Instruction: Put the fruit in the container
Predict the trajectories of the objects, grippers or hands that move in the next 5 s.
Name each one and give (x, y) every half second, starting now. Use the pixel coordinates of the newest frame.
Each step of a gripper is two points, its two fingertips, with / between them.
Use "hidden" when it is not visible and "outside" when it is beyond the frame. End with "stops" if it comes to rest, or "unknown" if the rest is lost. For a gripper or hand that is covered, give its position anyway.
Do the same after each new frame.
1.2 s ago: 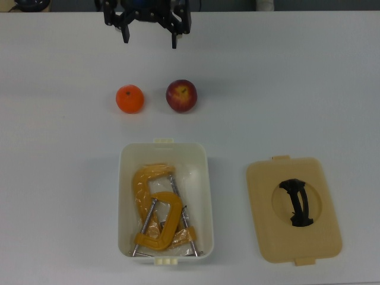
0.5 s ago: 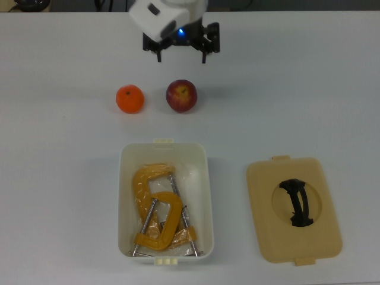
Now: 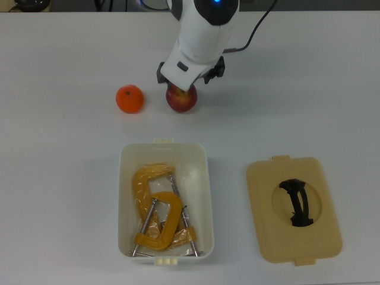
red apple: (182, 96) (181, 96) (174, 95) (160, 113) (152, 155) (145, 179) stops
orange: (130, 99) (130, 99) (130, 99) (130, 99) (130, 99) (130, 99) (130, 99) (130, 99) (127, 99) (123, 103) (133, 142)
gripper: (170, 85)/(204, 81) (166, 95)/(197, 90) (163, 89)/(192, 86) (138, 106)/(174, 107) (136, 142)/(175, 147) (132, 113)/(172, 118) (126, 92)/(161, 89) (117, 96)/(149, 93) (113, 100)/(139, 96) (104, 96)/(137, 93) (117, 140)/(152, 140)

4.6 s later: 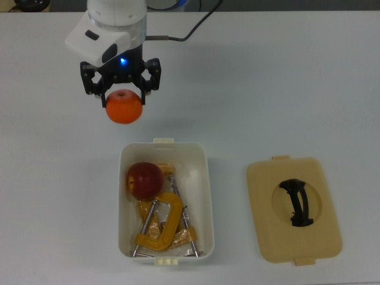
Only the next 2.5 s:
orange: (124, 106) (137, 156) (191, 181) stops
gripper: (106, 105)/(141, 103) (120, 152)/(155, 153) (124, 138)/(166, 142) (122, 56)/(164, 63) (103, 12)/(148, 20) (104, 12)/(148, 19)

